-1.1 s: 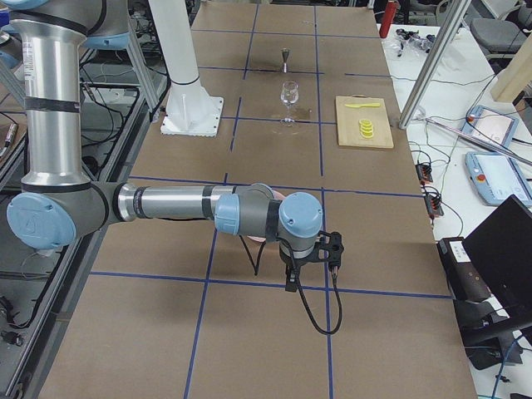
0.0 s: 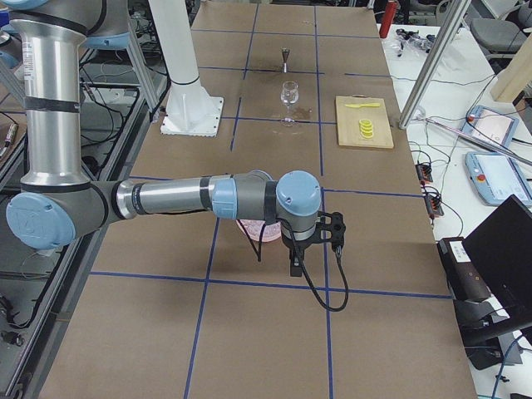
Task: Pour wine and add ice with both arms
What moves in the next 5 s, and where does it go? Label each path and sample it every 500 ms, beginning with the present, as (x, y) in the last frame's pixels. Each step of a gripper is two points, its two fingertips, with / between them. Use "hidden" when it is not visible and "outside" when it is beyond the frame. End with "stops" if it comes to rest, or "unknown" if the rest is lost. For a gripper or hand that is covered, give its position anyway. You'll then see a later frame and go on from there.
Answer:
robot's left gripper: outside outside (295, 2)/(293, 9) (281, 13)/(281, 20) (269, 30)/(270, 37) (264, 37)/(266, 45) (268, 45)/(270, 53) (273, 52)/(275, 60) (276, 53)/(279, 61) (278, 53)/(280, 62) (281, 57)/(283, 65)
robot's right gripper: (298, 239)/(297, 270) (297, 234)/(297, 264) (292, 236)/(292, 266) (293, 235)/(293, 265) (293, 235)/(293, 264) (294, 231)/(295, 260) (294, 229)/(295, 258) stops

